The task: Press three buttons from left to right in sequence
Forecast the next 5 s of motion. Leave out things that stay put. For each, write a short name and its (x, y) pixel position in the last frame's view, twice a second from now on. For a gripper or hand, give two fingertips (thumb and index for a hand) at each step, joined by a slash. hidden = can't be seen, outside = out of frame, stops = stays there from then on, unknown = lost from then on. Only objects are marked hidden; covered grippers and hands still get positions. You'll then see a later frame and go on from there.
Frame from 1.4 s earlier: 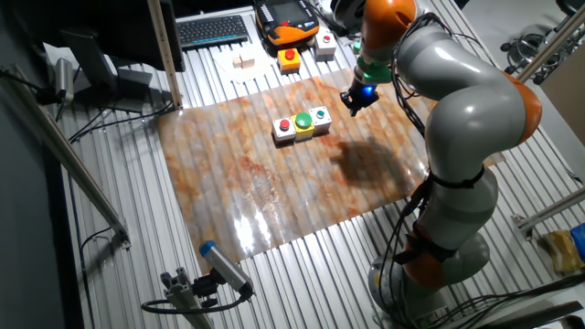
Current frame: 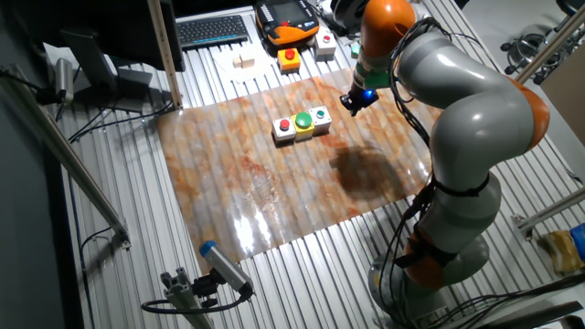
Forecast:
gripper: (352, 113)/(352, 113) (352, 113)/(353, 112) (345, 105)/(352, 105) (337, 102)/(345, 101) (330, 102)/(343, 100) (327, 102)/(341, 101) (324, 103)/(342, 102) (323, 105)/(341, 103) (322, 107)/(340, 105) stops

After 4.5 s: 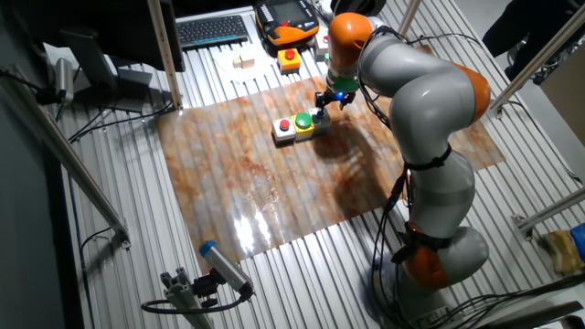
gripper: (322, 108)/(339, 106) (321, 109)/(338, 107) (321, 110)/(339, 109) (322, 111)/(339, 110) (322, 112)/(339, 110) (322, 107)/(340, 105) (323, 103)/(333, 102) (325, 105)/(326, 105) (325, 105)/(325, 105) (325, 105)/(325, 105) (318, 102)/(318, 102)

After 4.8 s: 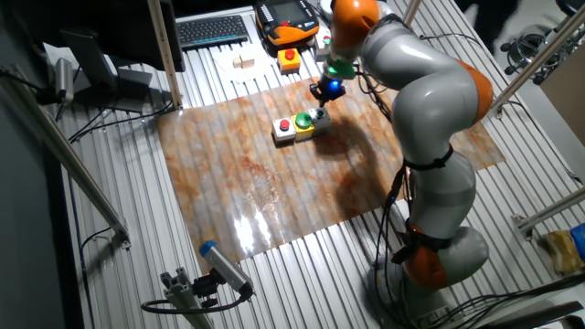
middle human hand: outside outside outside outside outside outside outside outside outside (506, 36)/(502, 39) (477, 19)/(471, 24)
gripper: (321, 103)/(321, 103) (307, 106)/(307, 106) (306, 109)/(306, 109) (304, 112)/(304, 112) (304, 113)/(304, 113) (304, 113)/(304, 113) (305, 113)/(305, 113) (304, 108)/(304, 108) (303, 108)/(303, 108) (303, 112)/(303, 112) (304, 114)/(304, 114)

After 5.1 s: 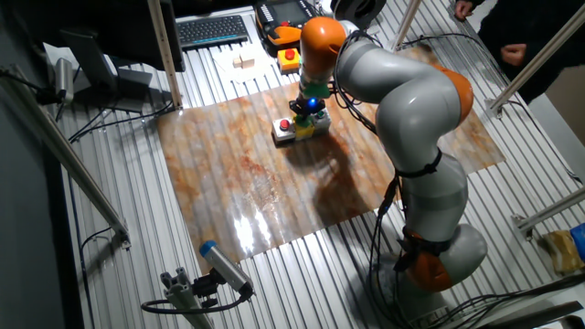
human hand on the left: outside outside outside outside (266, 117)/(277, 131) (269, 122)/(279, 131) (258, 105)/(267, 110) (231, 58)/(240, 62) (205, 18)/(214, 15) outside outside
human hand on the right: (503, 48)/(502, 55) (486, 10)/(481, 19) (442, 23)/(435, 31) (411, 38)/(404, 43) (420, 40)/(415, 44) (454, 50)/(449, 54) (468, 57)/(463, 62) (480, 62)/(476, 67) (504, 72)/(499, 80) (506, 76)/(502, 85) (505, 78)/(502, 86)
gripper: (304, 116)/(304, 116) (303, 119)/(303, 119) (304, 115)/(304, 115) (304, 109)/(304, 109) (304, 103)/(304, 103) (306, 103)/(306, 103) (306, 106)/(306, 106) (307, 106)/(307, 106) (303, 107)/(303, 107) (296, 111)/(296, 111) (289, 114)/(289, 114)

